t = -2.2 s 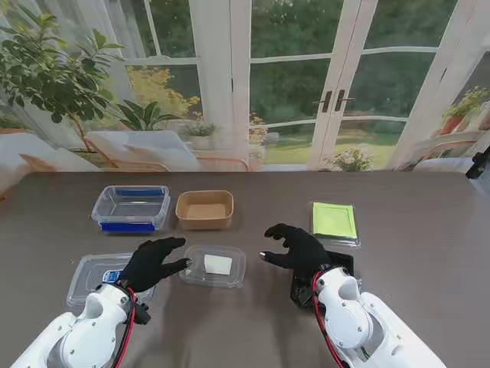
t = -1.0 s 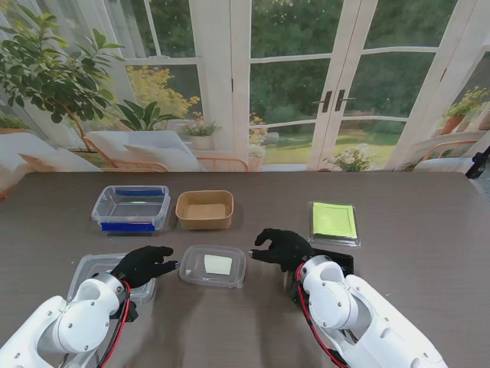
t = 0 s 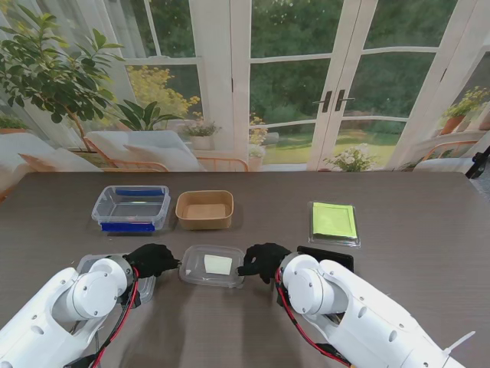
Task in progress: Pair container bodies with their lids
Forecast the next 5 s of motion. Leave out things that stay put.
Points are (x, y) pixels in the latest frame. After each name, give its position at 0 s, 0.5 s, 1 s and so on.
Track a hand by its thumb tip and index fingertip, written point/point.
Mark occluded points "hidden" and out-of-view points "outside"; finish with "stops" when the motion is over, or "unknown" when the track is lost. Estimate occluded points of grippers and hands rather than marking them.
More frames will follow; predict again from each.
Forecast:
clear lid with white label: (213, 266) (213, 266) (212, 266) (211, 267) (210, 263) (208, 255) (205, 241) (203, 230) (201, 220) (199, 210) (201, 206)
left hand: (180, 263)/(174, 261) (184, 266)/(176, 264) (185, 266)/(177, 264) (187, 266)/(179, 264) (186, 263)/(178, 262) (184, 256)/(176, 255) (182, 243)/(175, 241) (179, 233)/(172, 231) (176, 222)/(169, 220) (174, 213)/(167, 211) (176, 208)/(169, 207)
right hand: (237, 271)/(244, 265) (237, 273)/(246, 266) (234, 273)/(244, 266) (231, 274)/(243, 267) (228, 269)/(240, 263) (224, 260)/(237, 255) (220, 244)/(234, 241) (217, 230)/(231, 228) (212, 215)/(228, 214) (209, 203)/(225, 202) (211, 198)/(227, 198)

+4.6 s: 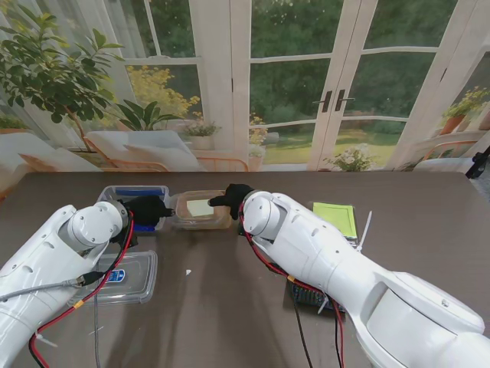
right hand: (208, 202)/(224, 202) (212, 196)/(227, 196) (214, 197)/(229, 196) (216, 197)/(231, 197) (218, 198)/(232, 197) (221, 200)/(234, 198) (222, 200)/(235, 198) (221, 198)/(234, 196) (216, 196)/(230, 194) (212, 203)/(227, 200) (212, 203)/(227, 200)

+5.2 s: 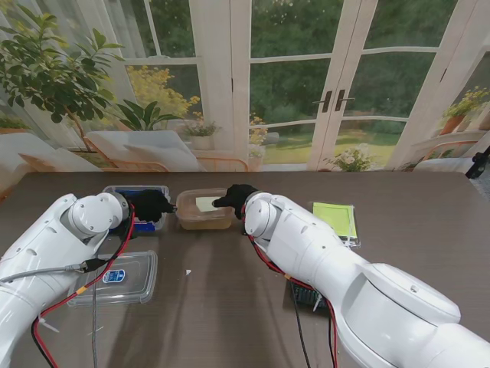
robot's left hand: (167, 214) (170, 210) (172, 210) (172, 210) (173, 213) (174, 216) (174, 218) (174, 220) (175, 221) (173, 218) (175, 211)

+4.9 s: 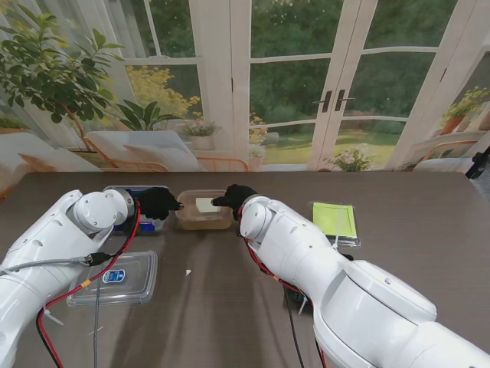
left hand: (183, 206)/(175, 205) (185, 201)/(176, 202) (189, 199)/(179, 202) (191, 201)/(181, 203) (192, 202)/(182, 204) (191, 205)/(181, 206) (190, 203)/(181, 205) (191, 200)/(182, 202) (192, 197)/(184, 199) stops
right hand: (211, 202)/(226, 200) (204, 199)/(218, 198) (197, 209)/(211, 206) (197, 213)/(211, 209) (198, 215)/(211, 212) (196, 214)/(210, 210) (196, 210)/(210, 207) (194, 211)/(207, 209) (192, 213)/(205, 211) (191, 214)/(203, 212) (191, 215)/(201, 213)

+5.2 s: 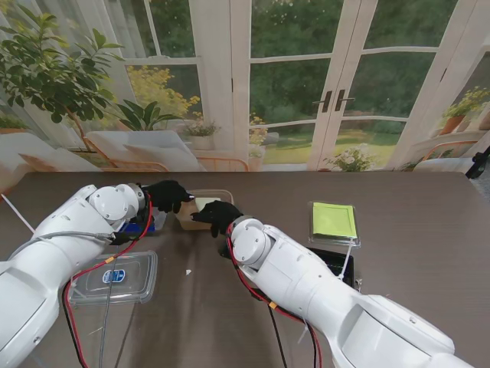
left hand: (194, 197)/(186, 199) (194, 199)/(186, 199) (194, 199)/(186, 200) (194, 200)/(186, 200) (194, 201)/(186, 201) (192, 194)/(187, 193) (192, 194)/(188, 190) (191, 208)/(189, 202) (192, 221)/(192, 212) (196, 230)/(196, 221) (199, 236)/(197, 227)
right hand: (191, 216)/(200, 213) (191, 215)/(197, 212) (193, 218)/(197, 215) (194, 221)/(197, 217) (195, 222)/(198, 219) (196, 215)/(199, 209) (205, 207)/(210, 200) (230, 210)/(234, 205) (254, 221)/(258, 218) (266, 233)/(271, 227) (280, 245)/(285, 237)

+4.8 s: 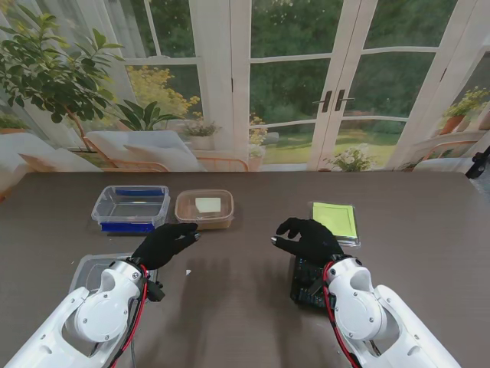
left hand: (198, 235)/(197, 226) (199, 237)/(197, 227) (199, 239)/(197, 230) (199, 241)/(198, 232) (200, 243)/(198, 233) (199, 244)/(198, 235) (199, 245)/(197, 237) (198, 246)/(196, 238) stops
right hand: (272, 240)/(277, 232) (292, 254)/(296, 244) (301, 271)/(303, 258) (304, 288)/(303, 271) (305, 296)/(302, 278) (303, 298)/(300, 281) (302, 299)/(297, 283) (303, 301)/(296, 288) (300, 300)/(292, 289) (293, 297)/(284, 287) (292, 296)/(282, 288)

